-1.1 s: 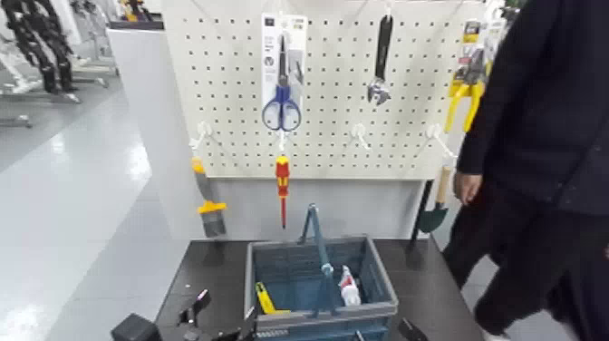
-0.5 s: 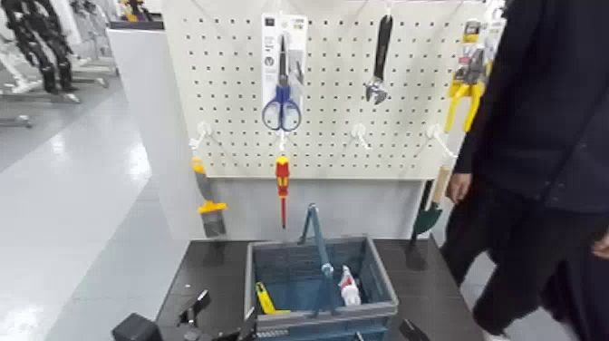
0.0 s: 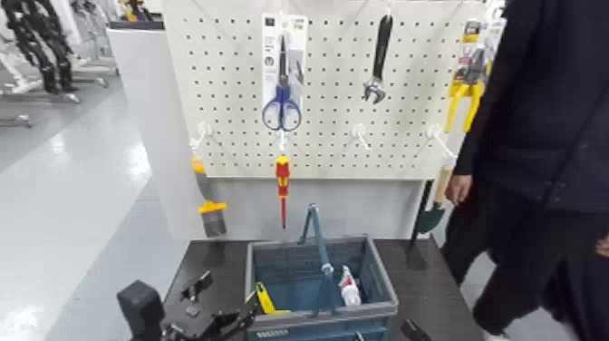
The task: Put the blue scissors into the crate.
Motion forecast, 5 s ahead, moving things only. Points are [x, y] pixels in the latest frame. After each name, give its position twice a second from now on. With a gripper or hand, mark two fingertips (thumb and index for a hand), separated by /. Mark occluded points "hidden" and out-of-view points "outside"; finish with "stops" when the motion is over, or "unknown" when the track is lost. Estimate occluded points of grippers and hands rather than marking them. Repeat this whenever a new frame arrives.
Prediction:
blue scissors on white card: [284, 72] [284, 72] [284, 72] [284, 72] [284, 72] [284, 72] [284, 72] [284, 72] [284, 70] [285, 60] [287, 51]
hand on the left: [462, 201]/[456, 206] [463, 200]/[457, 205] [464, 200]/[458, 205] [464, 201]/[459, 206] [464, 201]/[459, 206] [464, 201]/[459, 206] [464, 201]/[459, 206] [465, 203]/[459, 209] [467, 208]/[462, 214] stops
robot's left gripper: [211, 279]/[255, 298] [215, 229]/[254, 249] [215, 188]/[252, 209] [217, 158]/[251, 179] [224, 127]/[256, 149] [239, 100]/[269, 124] [252, 78]/[280, 103] [265, 68]/[286, 89] [277, 69]/[284, 74] [279, 68]/[279, 69] [282, 58]/[283, 58]
robot's right gripper: outside/[405, 326] outside/[403, 326] [352, 339]/[400, 325] [348, 339]/[396, 323] [345, 338]/[393, 321] stops

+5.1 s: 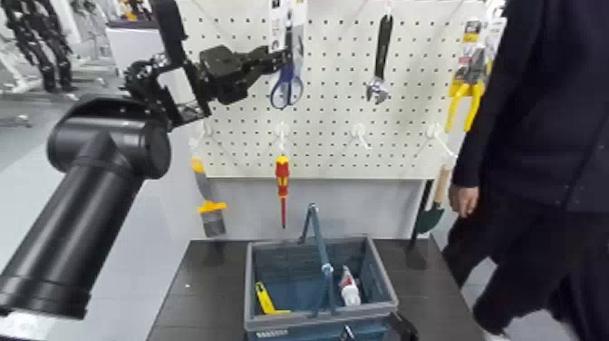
blue scissors on white card: [287, 49] [304, 56] [316, 97] [302, 142] [289, 175] [278, 207] [272, 236] [278, 260] [288, 288] stops
hand on the left: [470, 211]/[464, 217] [470, 212]/[464, 217] [470, 212]/[464, 217] [470, 212]/[464, 217] [471, 211]/[465, 217] [471, 210]/[465, 215] [468, 206]/[462, 210] [474, 208]/[468, 214] [484, 213]/[478, 219] [482, 219]/[476, 223] [480, 224]/[474, 228]
robot's left gripper: [284, 51]/[285, 52] [304, 58]/[305, 59] [317, 103]/[318, 104] [298, 145]/[299, 146] [283, 183]/[283, 184] [275, 208]/[276, 208] [270, 235]/[271, 236] [271, 249]/[271, 249] [265, 248]/[276, 257] [245, 237]/[270, 256] [209, 237]/[250, 255]

